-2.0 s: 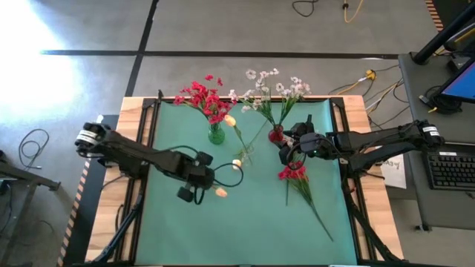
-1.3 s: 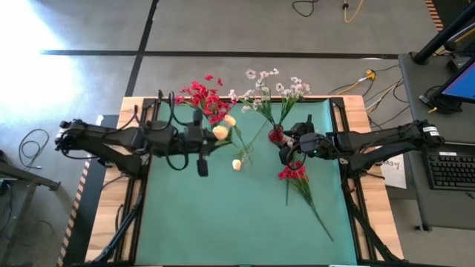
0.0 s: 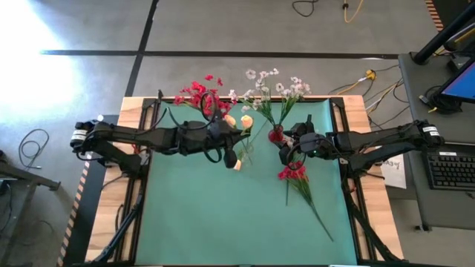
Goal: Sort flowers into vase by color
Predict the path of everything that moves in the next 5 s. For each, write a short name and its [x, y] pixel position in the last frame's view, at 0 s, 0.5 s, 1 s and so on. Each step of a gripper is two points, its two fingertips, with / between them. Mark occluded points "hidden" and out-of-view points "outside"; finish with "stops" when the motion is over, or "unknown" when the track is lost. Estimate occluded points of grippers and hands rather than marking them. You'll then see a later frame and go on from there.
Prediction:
peach tulip: [246, 134] [243, 136] [242, 145] [241, 153] stops
robot's left gripper: [249, 133]/[249, 133] [247, 133]/[248, 136] [243, 133]/[247, 141] [222, 148]/[224, 158] [205, 161]/[206, 171] [199, 167]/[200, 177] [199, 171]/[200, 179] [198, 164]/[200, 171] [199, 162]/[200, 169] [199, 163]/[201, 170] [202, 168]/[203, 176]
robot's right gripper: [275, 141]/[283, 133] [275, 142]/[282, 134] [275, 142]/[282, 134] [274, 159]/[280, 152] [280, 183]/[285, 176] [291, 201]/[299, 196] [301, 203]/[311, 198] [301, 200]/[311, 193] [304, 198]/[307, 196] [307, 200]/[308, 199] [304, 191]/[305, 190]

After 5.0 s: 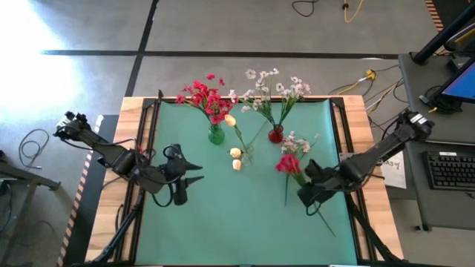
red flower bunch: [300, 183] [280, 185] [276, 185] [275, 185] [274, 185] [271, 185] [267, 184] [239, 172] [191, 134] [180, 107] [192, 100]
robot's left gripper: [202, 168]/[203, 176] [215, 190]/[214, 199] [241, 192]/[240, 206] [264, 191]/[264, 206] [269, 190]/[269, 197] [269, 193]/[269, 193] [265, 193]/[265, 193] [245, 184]/[245, 184] [205, 141]/[205, 141] [191, 110]/[191, 110] [204, 108]/[204, 108]
robot's right gripper: [304, 191]/[305, 190] [275, 198]/[275, 197] [264, 193]/[264, 191] [264, 193]/[264, 191] [264, 192]/[264, 191] [264, 192]/[264, 191] [266, 198]/[265, 187] [274, 197]/[273, 182] [272, 197]/[271, 183] [266, 191]/[266, 177] [266, 190]/[266, 176]

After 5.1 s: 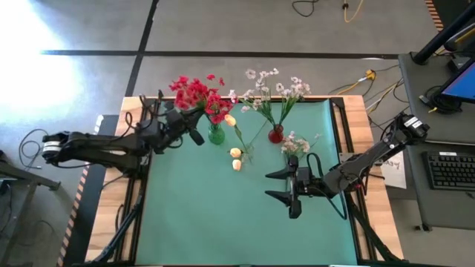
red flower bunch: [194, 100] [199, 102] [204, 104] [209, 108] [214, 111] [212, 113] [211, 114] [210, 115] stops
robot's left gripper: [204, 108]/[204, 108] [206, 109]/[206, 109] [210, 112]/[210, 112] [213, 116]/[213, 116] [216, 120]/[216, 120] [216, 121]/[217, 122] [212, 124]/[216, 129] [208, 123]/[212, 128] [202, 122]/[207, 129] [191, 139]/[195, 147] [188, 136]/[192, 145]
robot's right gripper: [266, 190]/[266, 176] [266, 190]/[266, 176] [266, 190]/[266, 176] [266, 190]/[266, 176] [266, 190]/[266, 176] [266, 190]/[266, 176] [266, 190]/[266, 176] [265, 188]/[266, 174] [265, 188]/[266, 175] [264, 180]/[267, 171] [273, 169]/[281, 165]

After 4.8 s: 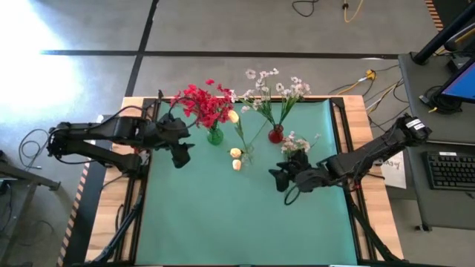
white flower bunch: [295, 161] [295, 161] [296, 161] [297, 162] [296, 166] [280, 158] [280, 114] [283, 97] [300, 92] [304, 92] [300, 93]
robot's right gripper: [270, 170]/[276, 164] [283, 170]/[292, 168] [282, 172]/[291, 170] [292, 175]/[297, 173] [301, 180]/[301, 180] [283, 175]/[283, 175] [282, 135]/[282, 135] [277, 118]/[277, 117] [291, 111]/[291, 111] [295, 109]/[296, 109] [289, 110]/[289, 110]

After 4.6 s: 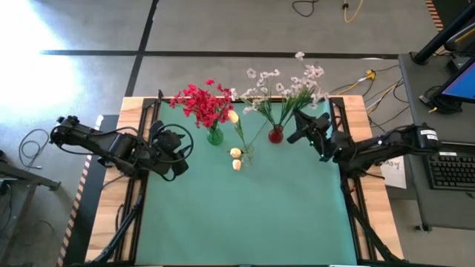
white flower bunch: [304, 93] [299, 93] [294, 93] [293, 98] [292, 102] stops
robot's left gripper: [186, 137]/[191, 145] [186, 137]/[191, 145] [185, 136]/[191, 144] [185, 135]/[191, 144] [185, 135]/[191, 144] [185, 136]/[191, 144] [188, 144]/[193, 153] [192, 162]/[195, 171] [199, 171]/[201, 181] [217, 172]/[220, 182] [228, 176]/[232, 184]
robot's right gripper: [295, 109]/[295, 109] [288, 110]/[288, 110] [287, 111]/[287, 111] [287, 111]/[287, 111] [282, 117]/[287, 113] [278, 128]/[284, 123] [280, 135]/[286, 130] [278, 143]/[283, 137] [278, 157]/[283, 151] [280, 185]/[283, 178] [279, 186]/[282, 179]

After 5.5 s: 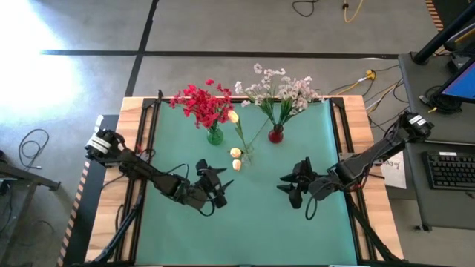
peach tulip: [248, 148] [248, 148] [248, 148] [248, 148] [248, 148] [248, 146] [246, 145] [235, 148] [222, 175] stops
robot's left gripper: [228, 170]/[233, 180] [228, 165]/[234, 176] [234, 162]/[240, 173] [234, 161]/[241, 171] [234, 159]/[241, 169] [233, 160]/[239, 167] [233, 160]/[237, 166] [223, 165]/[226, 171] [209, 186]/[210, 193] [201, 183]/[203, 198] [213, 169]/[217, 185]

